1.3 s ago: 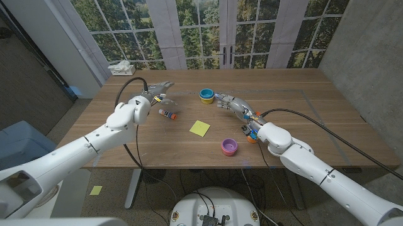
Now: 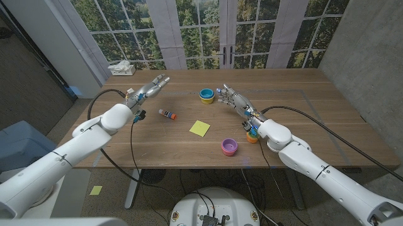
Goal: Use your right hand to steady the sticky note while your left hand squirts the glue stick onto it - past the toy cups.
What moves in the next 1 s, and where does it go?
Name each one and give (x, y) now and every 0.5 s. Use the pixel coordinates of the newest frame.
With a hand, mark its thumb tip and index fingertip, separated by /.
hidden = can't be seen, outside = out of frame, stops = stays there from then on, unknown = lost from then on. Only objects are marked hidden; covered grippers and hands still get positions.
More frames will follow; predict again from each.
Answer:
left robot hand: (164, 75)/(169, 78) (163, 70)/(166, 73) (164, 67)/(164, 78)
right robot hand: (225, 85)/(218, 90) (233, 77)/(225, 83) (244, 72)/(236, 78)

